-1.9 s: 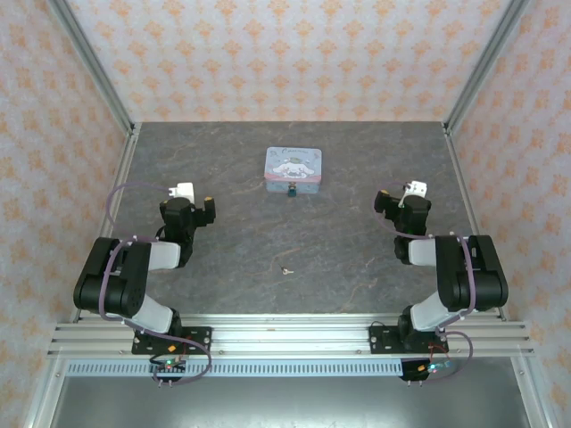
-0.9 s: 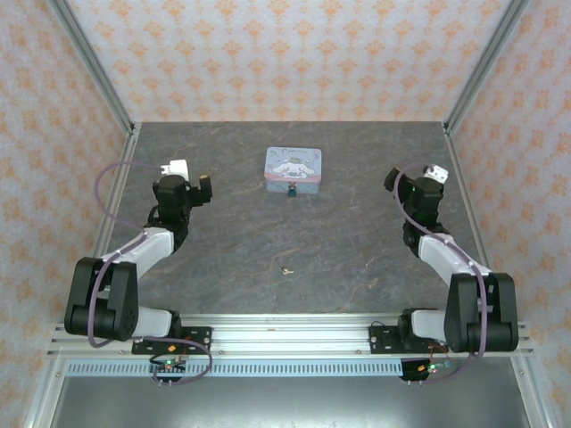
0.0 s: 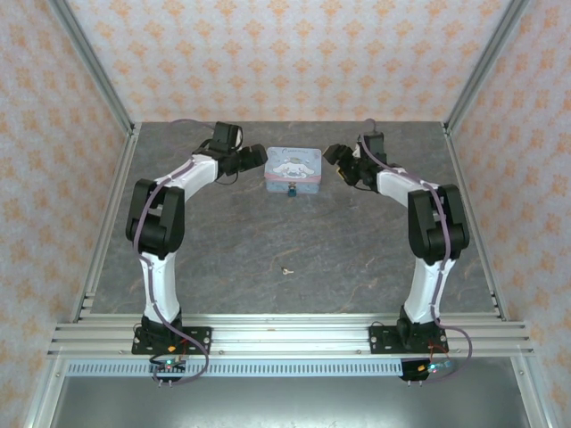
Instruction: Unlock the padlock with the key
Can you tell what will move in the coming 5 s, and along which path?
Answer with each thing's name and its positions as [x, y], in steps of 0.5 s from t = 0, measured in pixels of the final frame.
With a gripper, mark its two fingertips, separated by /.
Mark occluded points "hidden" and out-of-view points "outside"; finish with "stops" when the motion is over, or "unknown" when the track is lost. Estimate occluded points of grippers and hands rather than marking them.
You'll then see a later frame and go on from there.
blue cartoon tin box: [293, 170] [291, 171] [289, 193] [292, 202] stops
small blue padlock: [292, 191] [287, 192] [289, 215] [287, 225] [290, 226] hidden [290, 226] [290, 226] [290, 226] hidden hidden
robot's left gripper: [241, 164]/[262, 156] [264, 166]/[283, 158] [261, 192]/[281, 184] [259, 199]/[280, 190] [226, 205]/[250, 191] [214, 227]/[233, 207] [214, 230]/[234, 209] [213, 228]/[233, 207] [213, 229]/[234, 208] [218, 230]/[240, 210] [247, 233]/[269, 217]
robot's right gripper: [325, 156]/[337, 169] [311, 163]/[318, 170] [311, 188]/[318, 194] [313, 194]/[328, 207] [307, 219]/[325, 223] [283, 261]/[298, 254] [278, 272]/[289, 264] [280, 272]/[289, 265] [284, 268]/[286, 267] [287, 264]/[287, 264] [287, 257]/[287, 257]

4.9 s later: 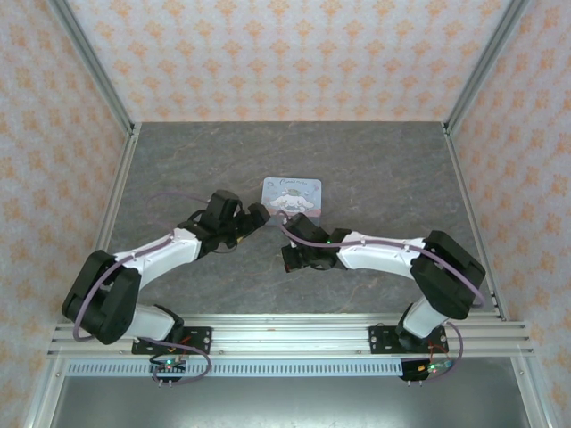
small silver key: hidden hidden hidden hidden hidden [296, 222] [296, 220] [295, 215] [295, 211] [295, 209] [305, 214]
robot's left gripper: [243, 232]/[265, 215] [260, 233]/[278, 219] [277, 236]/[285, 229] [280, 235]/[285, 231] [283, 234]/[283, 234] [288, 220]/[288, 220] [295, 207]/[295, 207] [295, 202]/[295, 202] [295, 203]/[295, 203] [293, 202]/[293, 202] [286, 203]/[298, 188]
robot's right gripper: [287, 257]/[287, 257] [291, 251]/[291, 251] [287, 243]/[287, 243] [288, 244]/[288, 244] [287, 244]/[287, 244] [301, 225]/[312, 229] [294, 219]/[303, 221] [293, 216]/[300, 219] [292, 215]/[298, 217] [294, 214]/[294, 214] [308, 217]/[308, 217]

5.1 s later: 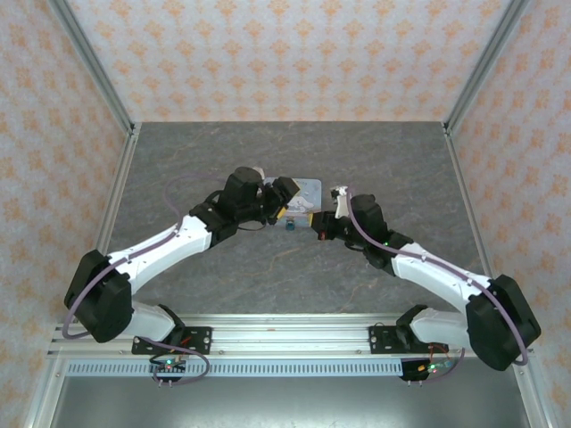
small silver key: [308, 215] [307, 215] [304, 215] [301, 216] [300, 219] [301, 225] [302, 233] hidden hidden hidden hidden
robot's left gripper: [288, 206]/[299, 190] [294, 223]/[299, 210] [297, 224]/[302, 209] [299, 220]/[303, 207] [299, 221]/[302, 211] [296, 227]/[300, 214] [270, 239]/[278, 223] [268, 241]/[277, 224] [266, 243]/[276, 226] [266, 244]/[276, 227] [258, 238]/[267, 220]
robot's right gripper: [311, 217]/[311, 217] [310, 215]/[310, 215] [309, 215]/[309, 215] [304, 215]/[304, 215] [301, 219]/[301, 219] [299, 220]/[299, 220] [305, 252]/[305, 252] [302, 264]/[302, 264] [300, 262]/[306, 263] [294, 254]/[309, 252] [290, 256]/[304, 251]

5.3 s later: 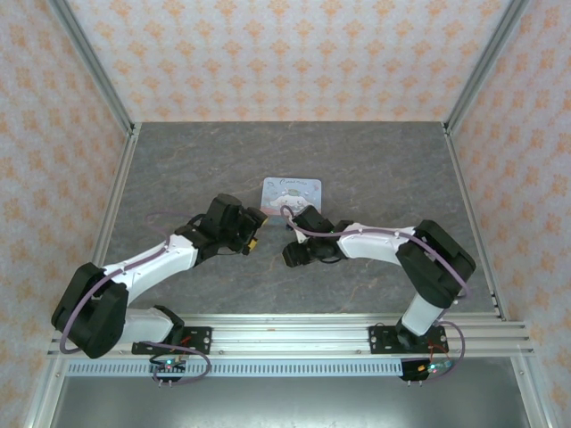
robot's left gripper: [256, 239]/[265, 221] [256, 239]/[265, 220] [256, 239]/[265, 221] [256, 239]/[265, 221] [255, 239]/[264, 220] [255, 239]/[264, 221] [262, 248]/[272, 231] [274, 247]/[282, 234] stops
robot's right gripper: [288, 258]/[301, 254] [294, 268]/[305, 264] [294, 263]/[307, 258] [293, 270]/[304, 263] [298, 262]/[298, 262] [300, 262]/[300, 262] [296, 256]/[296, 256] [297, 248]/[297, 248] [298, 245]/[298, 245] [308, 268]/[308, 268] [303, 266]/[308, 266]

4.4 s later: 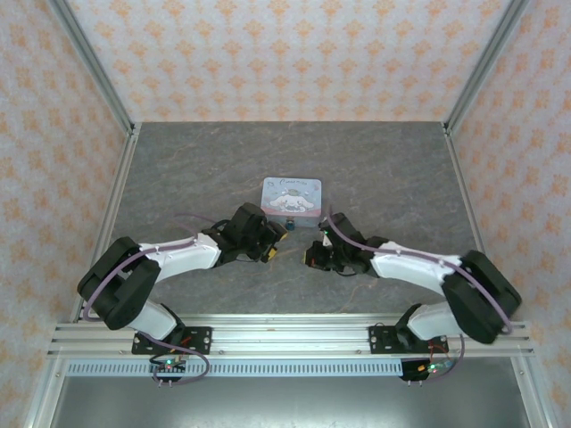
robot's right gripper: [307, 259]/[307, 259] [305, 267]/[305, 267] [302, 259]/[312, 261] [299, 261]/[299, 261] [307, 260]/[307, 260] [305, 270]/[305, 270] [309, 265]/[309, 265] [310, 266]/[328, 266] [314, 265]/[331, 268] [317, 267]/[333, 278] [313, 272]/[328, 282]

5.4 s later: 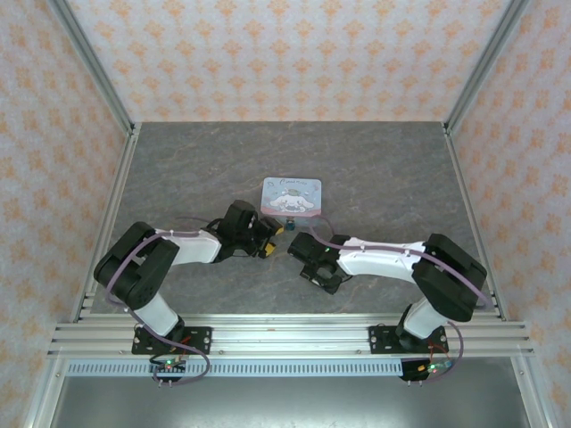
small silver key: hidden hidden hidden [304, 243] [304, 240] [304, 236] [303, 232] stops
robot's left gripper: [275, 245]/[282, 230] [277, 244]/[283, 229] [275, 246]/[282, 232] [272, 245]/[280, 231] [284, 240]/[292, 229] [293, 227]/[297, 220] [299, 226]/[301, 221] [302, 228]/[304, 225] stops
robot's right gripper: [312, 275]/[326, 283] [317, 277]/[327, 283] [319, 279]/[319, 279] [311, 258]/[311, 258] [305, 239]/[305, 239] [307, 232]/[307, 232] stops

